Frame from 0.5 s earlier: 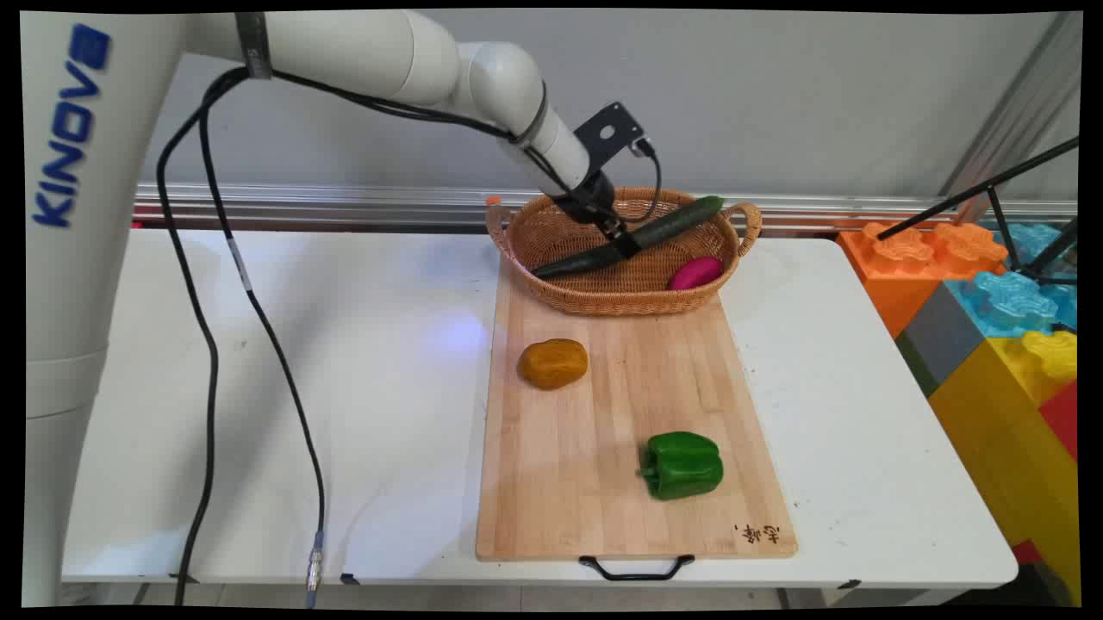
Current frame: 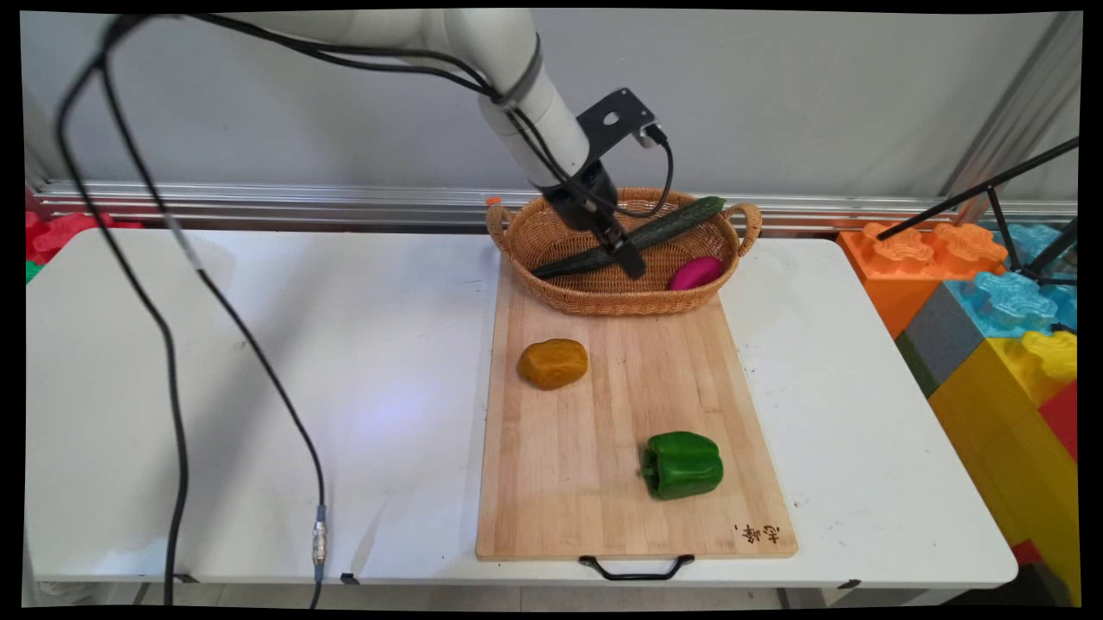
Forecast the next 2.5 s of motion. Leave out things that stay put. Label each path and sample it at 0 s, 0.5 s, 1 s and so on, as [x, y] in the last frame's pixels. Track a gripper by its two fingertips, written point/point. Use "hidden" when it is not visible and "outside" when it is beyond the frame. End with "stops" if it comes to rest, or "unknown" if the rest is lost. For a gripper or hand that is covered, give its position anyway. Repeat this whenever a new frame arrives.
brown oval potato: [553, 363] [553, 363] [553, 363] [577, 338] [609, 304] [631, 281]
black robot gripper: [638, 276]/[626, 238] [591, 337]/[580, 294] [564, 374]/[557, 333] [583, 358]/[577, 319] [620, 322]/[611, 286] [645, 298]/[634, 263]

